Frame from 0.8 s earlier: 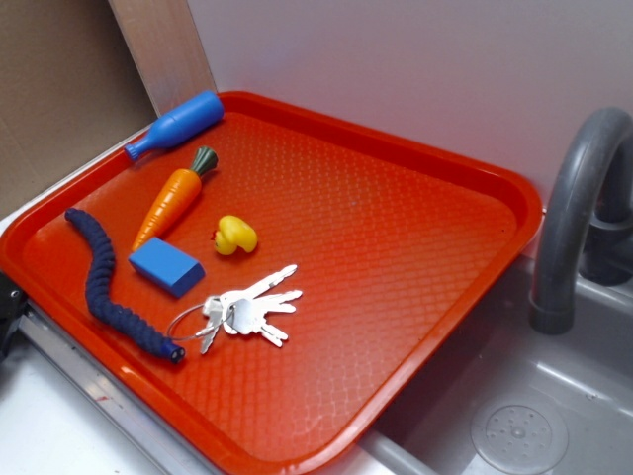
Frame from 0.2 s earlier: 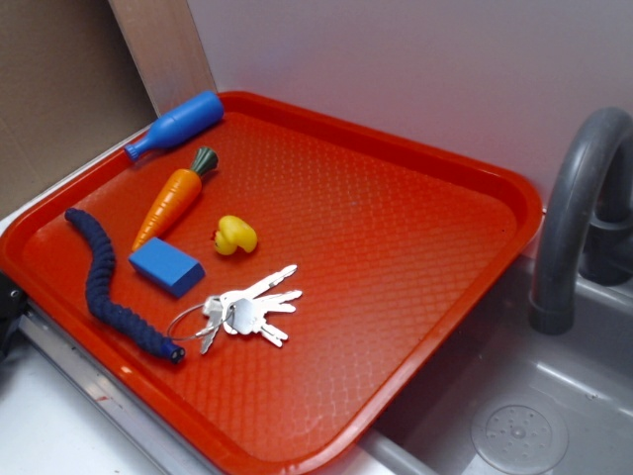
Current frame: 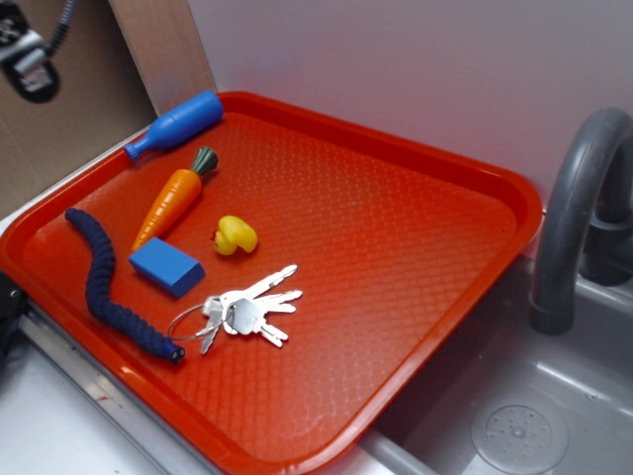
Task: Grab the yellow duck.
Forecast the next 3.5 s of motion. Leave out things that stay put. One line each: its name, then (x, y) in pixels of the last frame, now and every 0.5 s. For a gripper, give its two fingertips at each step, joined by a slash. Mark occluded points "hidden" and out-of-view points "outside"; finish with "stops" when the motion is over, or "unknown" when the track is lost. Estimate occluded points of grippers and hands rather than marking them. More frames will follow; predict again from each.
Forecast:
yellow rubber duck: (234, 236) (234, 236) (234, 236) (239, 235) (244, 235) (208, 199) (144, 139) (93, 91)
black robot gripper: (43, 97)/(22, 38) (145, 195)/(133, 135) (179, 289)/(182, 223) (210, 284)/(210, 228) (241, 280)/(237, 233) (219, 238)/(212, 198) (163, 172)/(153, 137) (118, 119)/(105, 87)

